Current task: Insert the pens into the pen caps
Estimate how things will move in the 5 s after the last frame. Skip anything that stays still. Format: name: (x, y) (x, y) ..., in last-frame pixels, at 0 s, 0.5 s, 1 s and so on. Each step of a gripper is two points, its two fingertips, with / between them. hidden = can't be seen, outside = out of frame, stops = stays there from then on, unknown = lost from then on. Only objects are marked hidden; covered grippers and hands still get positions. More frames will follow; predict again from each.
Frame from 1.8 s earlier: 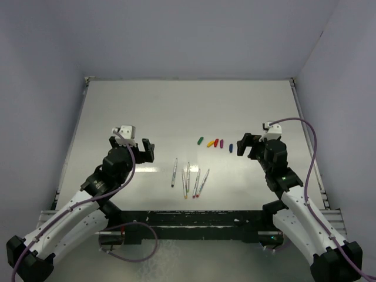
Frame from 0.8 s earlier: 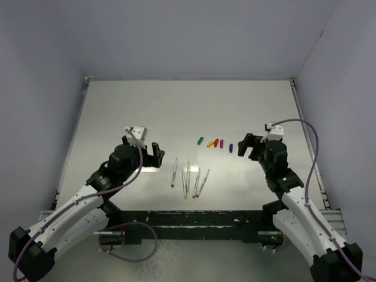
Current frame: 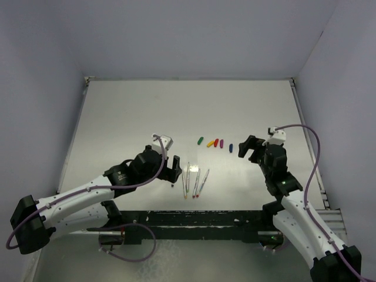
white pen with blue end: (175, 173) (175, 173) (175, 173) (175, 173) (175, 173) (174, 173) (173, 172) (172, 172) (171, 172) (171, 168) (171, 163)
robot's left gripper: (163, 163)/(181, 170) (164, 166)/(176, 170) (169, 168)/(174, 169) (167, 167)/(176, 169) (168, 170)/(176, 171) (169, 172)/(176, 173) (169, 172)/(175, 174) (165, 174)/(172, 176) (169, 171)/(173, 172) (171, 172)/(171, 172) (172, 163)/(172, 163)
robot's right gripper: (240, 144)/(259, 148) (239, 145)/(257, 150) (240, 144)/(257, 151) (239, 149)/(257, 156) (241, 148)/(259, 155) (240, 149)/(258, 154) (241, 147)/(259, 152) (241, 147)/(259, 153) (241, 147)/(260, 153) (241, 147)/(259, 152) (236, 143)/(255, 148)

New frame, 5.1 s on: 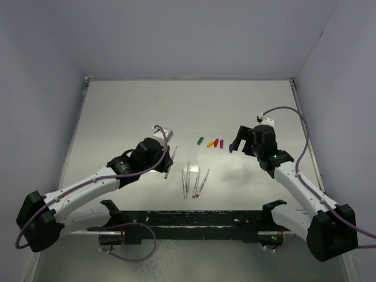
white pen with blue end: (171, 163) (171, 166) (172, 169) (172, 170) (172, 170) (171, 171) (171, 171) (174, 169) (189, 167) (203, 164) (209, 161)
blue pen cap: (231, 148) (231, 148) (231, 148) (231, 148) (231, 148) (231, 148) (231, 149) (231, 140) (228, 131) (222, 130) (219, 130)
robot's left gripper: (172, 162)/(172, 162) (171, 167)/(171, 167) (173, 168)/(173, 168) (173, 169)/(173, 169) (173, 170)/(173, 170) (172, 171)/(172, 171) (172, 170)/(172, 170) (173, 169)/(173, 169) (189, 165)/(189, 165) (205, 168)/(205, 168) (211, 160)/(211, 160)
robot's right gripper: (234, 142)/(253, 147) (231, 141)/(248, 147) (232, 143)/(245, 146) (230, 145)/(241, 147) (228, 144)/(238, 145) (229, 146)/(235, 146) (231, 146)/(231, 146) (232, 142)/(233, 142) (230, 128)/(230, 128) (223, 125)/(224, 125) (220, 128)/(220, 128)

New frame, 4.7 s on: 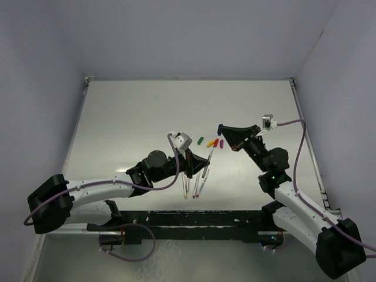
white pen with blue end: (208, 162) (209, 159) (211, 157) (211, 156) (211, 155) (210, 155) (209, 155) (205, 154) (196, 151) (179, 142) (173, 138)
blue pen cap: (220, 129) (218, 131) (217, 133) (216, 134) (215, 135) (213, 137) (210, 138) (206, 139) (197, 135) (179, 128) (174, 124)
robot's left gripper: (209, 162)/(209, 162) (211, 158)/(211, 158) (212, 156)/(212, 156) (212, 155)/(212, 155) (213, 154)/(213, 154) (212, 152)/(212, 152) (210, 151)/(210, 151) (205, 150)/(205, 150) (196, 147)/(196, 147) (179, 144)/(179, 144) (174, 136)/(174, 136)
robot's right gripper: (221, 127)/(221, 126) (219, 129)/(219, 129) (218, 131)/(218, 130) (218, 131)/(218, 131) (217, 133)/(217, 132) (213, 135)/(213, 135) (210, 138)/(210, 138) (205, 139)/(205, 139) (198, 132)/(201, 130) (204, 126)/(216, 123) (209, 135)/(222, 133)

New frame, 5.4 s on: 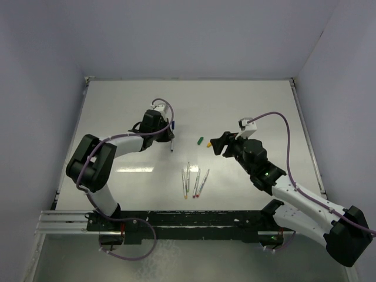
white pen with yellow end: (184, 184) (184, 184) (184, 184) (184, 184) (184, 184) (184, 184) (182, 184) (182, 184) (181, 184) (179, 184) (176, 184)
robot's left gripper: (173, 136)/(173, 136) (171, 138)/(175, 138) (169, 134)/(175, 134) (172, 167)/(179, 168) (176, 174)/(184, 176) (178, 174)/(187, 176) (177, 177)/(184, 179) (179, 182)/(185, 184) (179, 184)/(183, 186) (177, 185)/(181, 186) (178, 186)/(178, 186)

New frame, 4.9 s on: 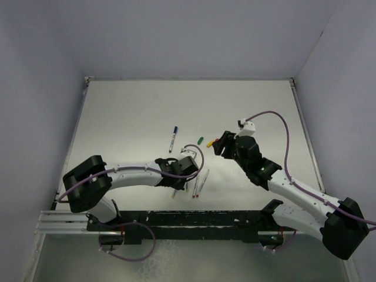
white pen with yellow end: (178, 184) (170, 185) (167, 181) stops
robot's left gripper: (179, 186)/(179, 186) (170, 186)/(170, 186) (169, 178)/(169, 178) stops
robot's right gripper: (213, 143)/(224, 144) (213, 145)/(223, 146) (207, 144)/(211, 145) (201, 142)/(207, 143) (203, 144)/(209, 146) (205, 146)/(211, 147) (205, 141)/(211, 143) (207, 139)/(214, 142) (208, 140)/(214, 142) (208, 138)/(213, 140) (210, 139)/(211, 140)

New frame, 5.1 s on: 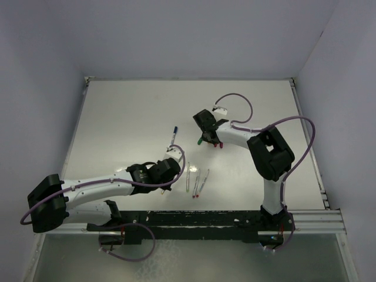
white pen with yellow end: (169, 180) (174, 177) (183, 173) (200, 169) (206, 164) (205, 162) (203, 161) (203, 161) (203, 161) (202, 160) (199, 160)
yellow pen cap: hidden hidden hidden (208, 132) (204, 137) (206, 137) (206, 138) (206, 139) (204, 141) (202, 144) (199, 145)
robot's left gripper: (170, 180)/(170, 180) (172, 179)/(172, 179) (183, 173)/(183, 173) (200, 171)/(200, 171) (207, 165)/(207, 165) (205, 164)/(205, 164) (204, 162)/(204, 162) (204, 163)/(204, 163) (204, 162)/(204, 162) (203, 160)/(203, 160) (200, 160)/(200, 160)
robot's right gripper: (210, 139)/(211, 140) (210, 143)/(212, 143) (211, 130)/(213, 130) (208, 130)/(209, 130) (203, 136)/(204, 135) (205, 135)/(206, 135) (206, 136)/(207, 136) (206, 137)/(206, 136) (204, 139)/(205, 139) (202, 142)/(203, 141) (199, 146)/(199, 145)

